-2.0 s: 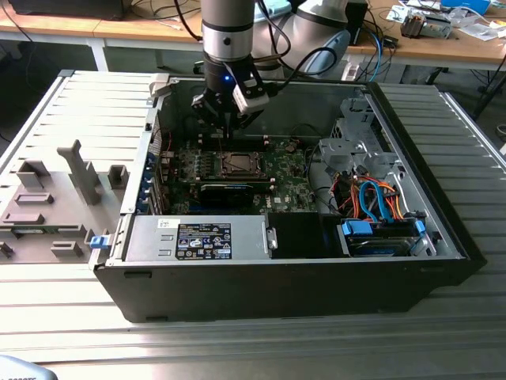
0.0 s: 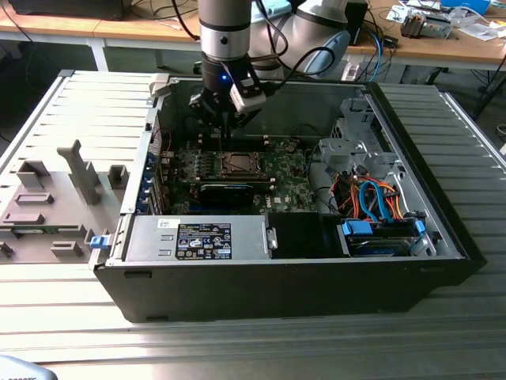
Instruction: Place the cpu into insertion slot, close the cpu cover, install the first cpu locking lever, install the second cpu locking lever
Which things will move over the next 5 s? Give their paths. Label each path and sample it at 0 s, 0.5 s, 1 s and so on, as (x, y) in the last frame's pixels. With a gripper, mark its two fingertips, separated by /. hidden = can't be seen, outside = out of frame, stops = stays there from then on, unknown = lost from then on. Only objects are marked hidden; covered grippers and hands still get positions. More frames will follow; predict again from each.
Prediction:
gripper: (228, 144)/(225, 144) (227, 144)/(223, 144) (223, 144)/(220, 144) (219, 144)/(216, 144) (219, 143)/(215, 143) (216, 142)/(212, 142) (214, 139)/(210, 139) (213, 137)/(209, 137) stops

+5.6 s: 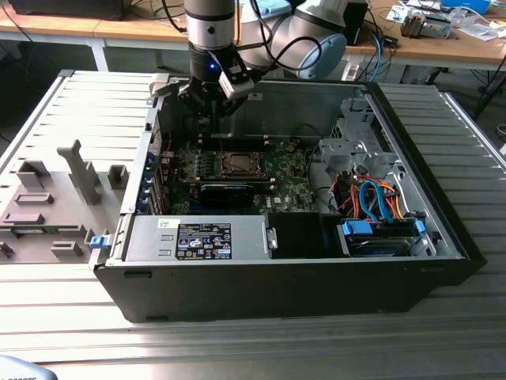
metal cpu locking lever: (221, 142) (228, 142) (236, 143) stops
gripper: (217, 133)/(213, 133) (220, 133)/(216, 133) (224, 133)/(220, 133) (226, 133)/(222, 133) (228, 133)/(224, 133) (228, 133)/(225, 134) stops

